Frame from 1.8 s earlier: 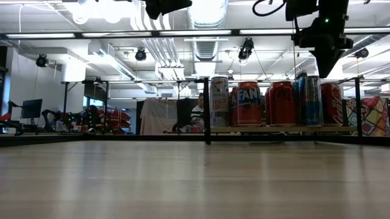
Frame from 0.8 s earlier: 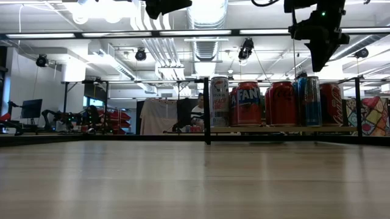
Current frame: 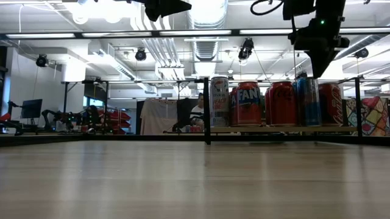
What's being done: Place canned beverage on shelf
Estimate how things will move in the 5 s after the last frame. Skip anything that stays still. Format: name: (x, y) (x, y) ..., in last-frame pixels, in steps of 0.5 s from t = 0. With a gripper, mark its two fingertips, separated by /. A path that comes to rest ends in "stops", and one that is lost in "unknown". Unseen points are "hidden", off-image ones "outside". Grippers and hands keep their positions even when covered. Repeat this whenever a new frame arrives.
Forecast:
robot's right gripper: (317, 77)/(318, 77) (312, 71)/(313, 71) (300, 66)/(301, 66) (300, 71)/(302, 71) (298, 75)/(300, 74) (299, 79)/(300, 78) (299, 79)/(300, 78) (299, 79)/(300, 78) (300, 77)/(301, 77) (299, 68)/(301, 67) (309, 75)/(310, 74)

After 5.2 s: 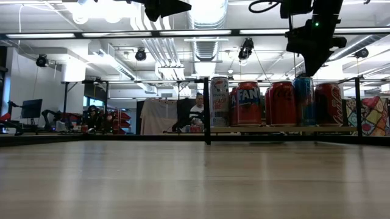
robot's right gripper: (309, 76)/(311, 76) (309, 79)/(310, 78) (311, 79)/(312, 78) (310, 75)/(311, 75) (303, 68)/(304, 67) (287, 71)/(289, 71) (289, 78)/(290, 78) (291, 81)/(292, 81) (287, 74)/(289, 73) (297, 65)/(299, 64) (303, 72)/(305, 71)

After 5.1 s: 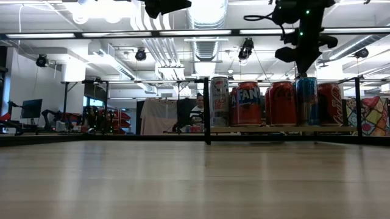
robot's right gripper: (302, 73)/(303, 72) (298, 80)/(300, 80) (298, 86)/(299, 85) (295, 88)/(297, 88) (296, 81)/(298, 81) (305, 79)/(307, 79) (304, 83)/(306, 83) (301, 84)/(303, 84) (300, 85)/(302, 85) (300, 85)/(302, 85) (296, 80)/(298, 80)

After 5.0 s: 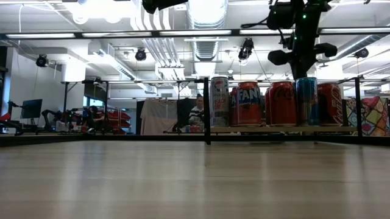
robot's right gripper: (296, 80)/(298, 80) (286, 64)/(288, 64) (266, 44)/(268, 45) (253, 46)/(254, 47) (251, 51)/(252, 52) (272, 33)/(273, 36) outside/(369, 4) outside outside outside outside

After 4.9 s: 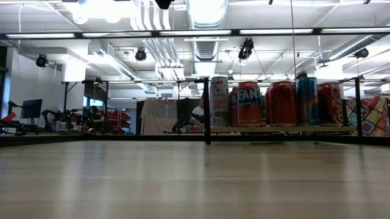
white Celsius Peach Vibe can: hidden hidden hidden hidden hidden hidden hidden hidden (337, 66) (288, 70) (238, 75)
robot's left gripper: outside outside outside outside outside outside outside outside outside (193, 6)/outside (178, 37)/(172, 28)
robot's right gripper: outside outside outside outside outside outside outside outside (348, 32)/(341, 48) (272, 49)/(275, 58) (236, 67)/(241, 71)

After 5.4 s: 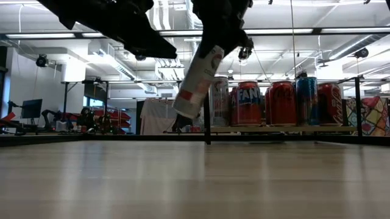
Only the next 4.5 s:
white Celsius Peach Vibe can: (199, 79) (180, 69) (171, 62) (168, 60) (170, 58) (167, 32) (159, 15) (159, 14) (164, 16) (166, 17)
robot's left gripper: (175, 55)/(173, 52) (173, 58)/(174, 53) (172, 59)/(174, 55) (172, 59)/(174, 56) (173, 57)/(175, 53) (175, 32)/(167, 22) (168, 9)/outside (169, 9)/outside (174, 13)/outside (175, 15)/(162, 2)
robot's right gripper: (207, 58)/(215, 64) (190, 47)/(199, 55) (181, 39)/(190, 49) (179, 38)/(188, 48) (179, 27)/(190, 40) outside/(198, 7) outside/(199, 2) outside outside outside

